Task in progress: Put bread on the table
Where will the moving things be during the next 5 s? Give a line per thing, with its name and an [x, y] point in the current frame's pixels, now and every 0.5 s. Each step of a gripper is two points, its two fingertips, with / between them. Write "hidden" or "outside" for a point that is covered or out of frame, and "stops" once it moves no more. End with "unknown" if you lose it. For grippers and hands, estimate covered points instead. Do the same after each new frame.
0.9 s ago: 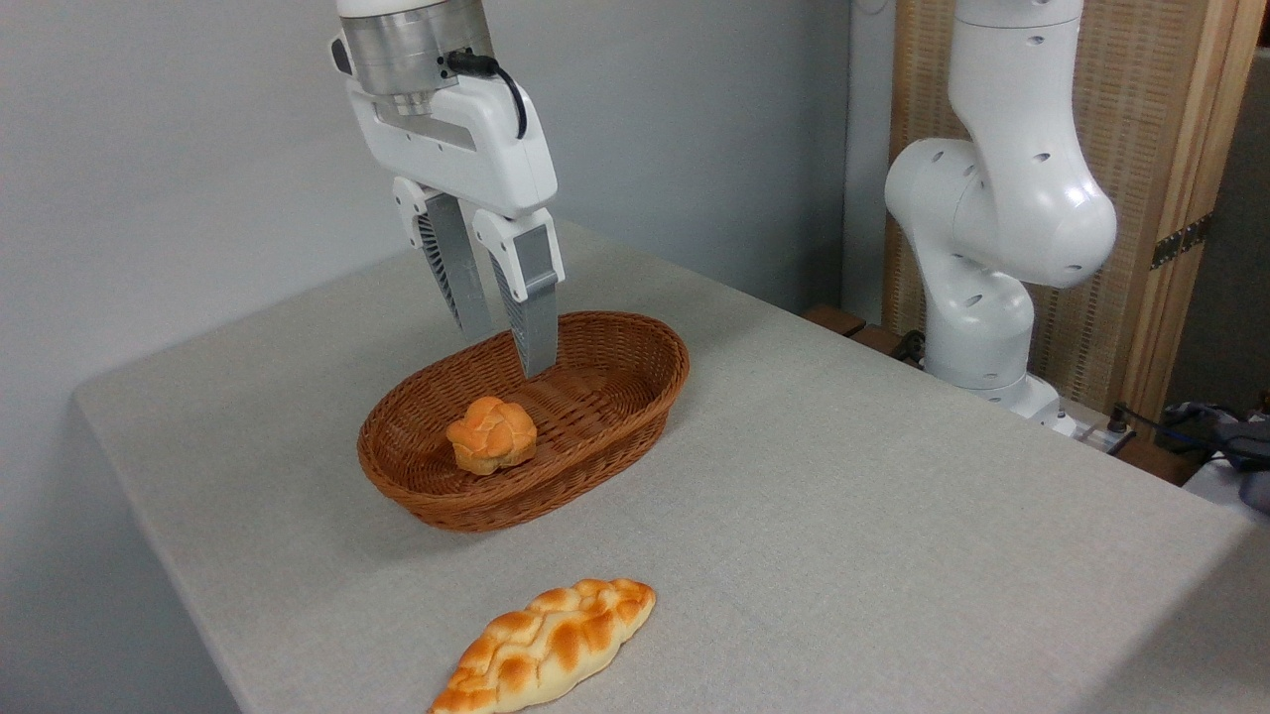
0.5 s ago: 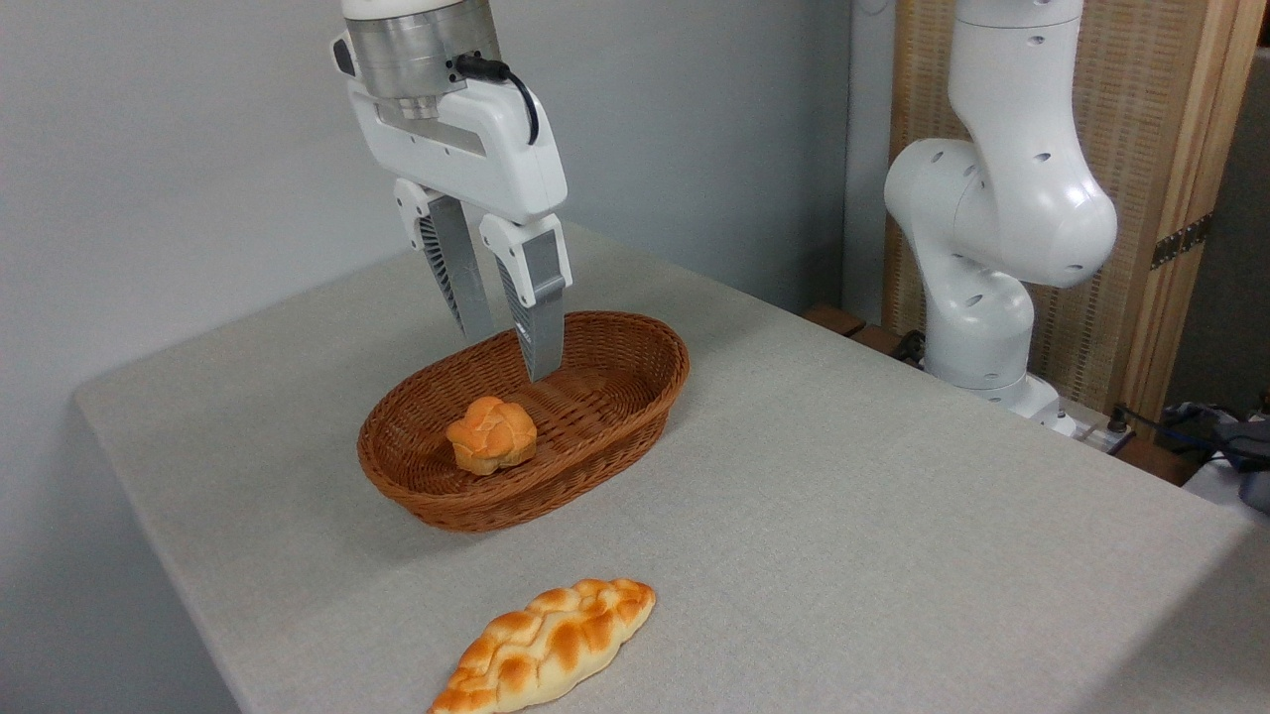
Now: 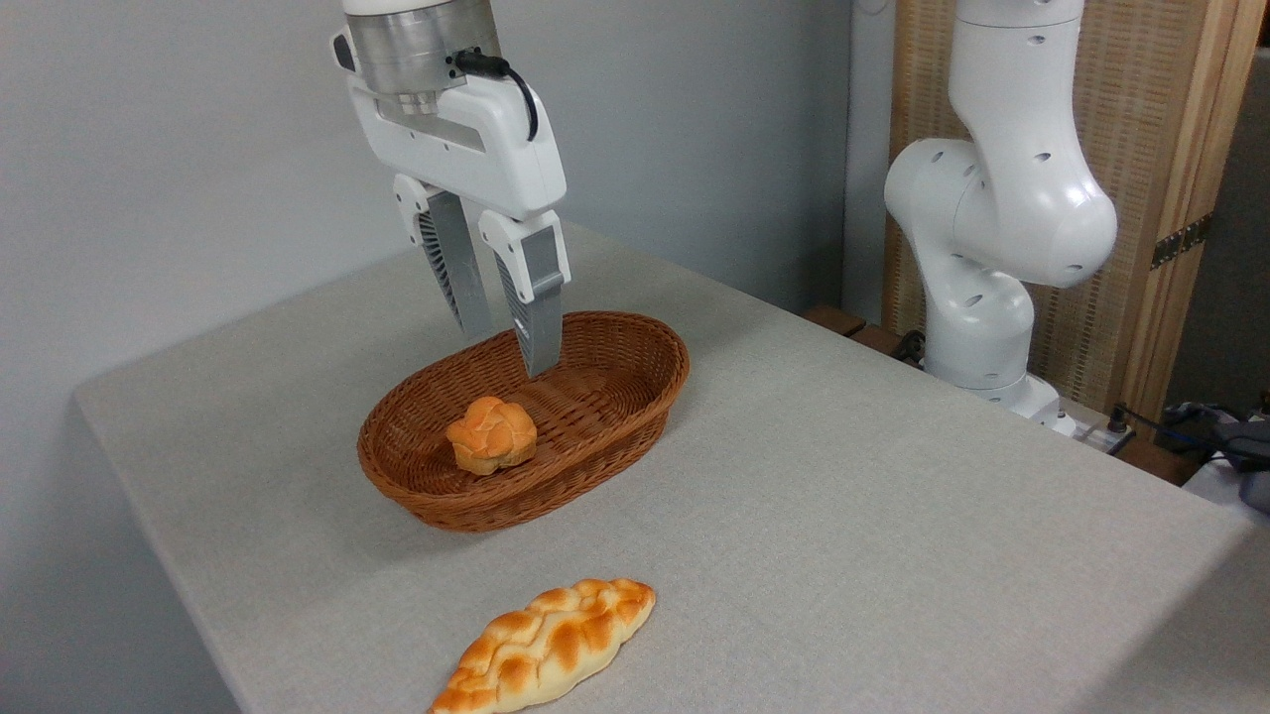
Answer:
round orange bread roll: [492, 434] [492, 434] [492, 434] [489, 433] [488, 432] [488, 432] [488, 430] [522, 391] [639, 452] [681, 500] [679, 515]
robot gripper: [476, 335]/[542, 373] [440, 337]/[493, 384] [450, 377]/[500, 418] [472, 412]/[517, 453] [476, 418]/[520, 460] [483, 423]/[510, 449] [484, 420]/[508, 442] [514, 383]/[540, 403] [635, 446]/[657, 472] [677, 492]/[696, 524] [668, 490]/[695, 540]

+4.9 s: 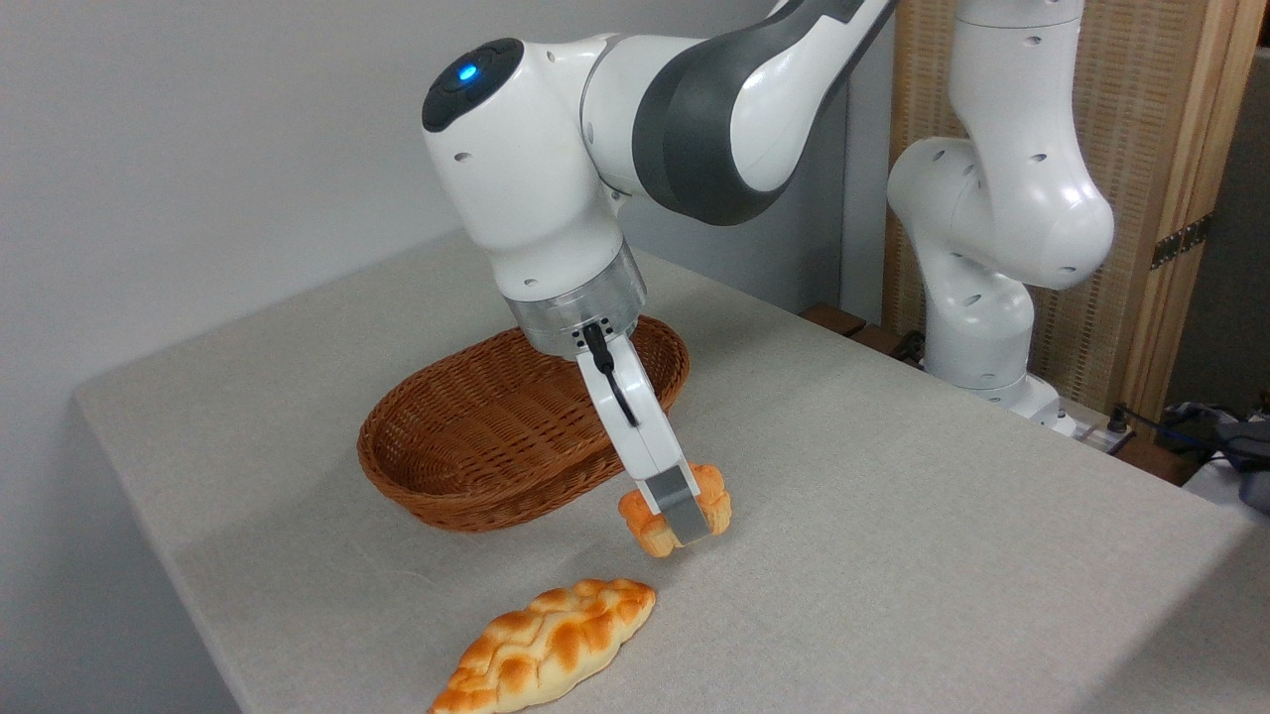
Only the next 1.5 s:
round orange bread roll: [675, 510] [698, 538] stops
robot gripper: [669, 492]/[695, 539] [664, 484]/[698, 544] [577, 423]/[625, 476] [465, 363]/[534, 403]

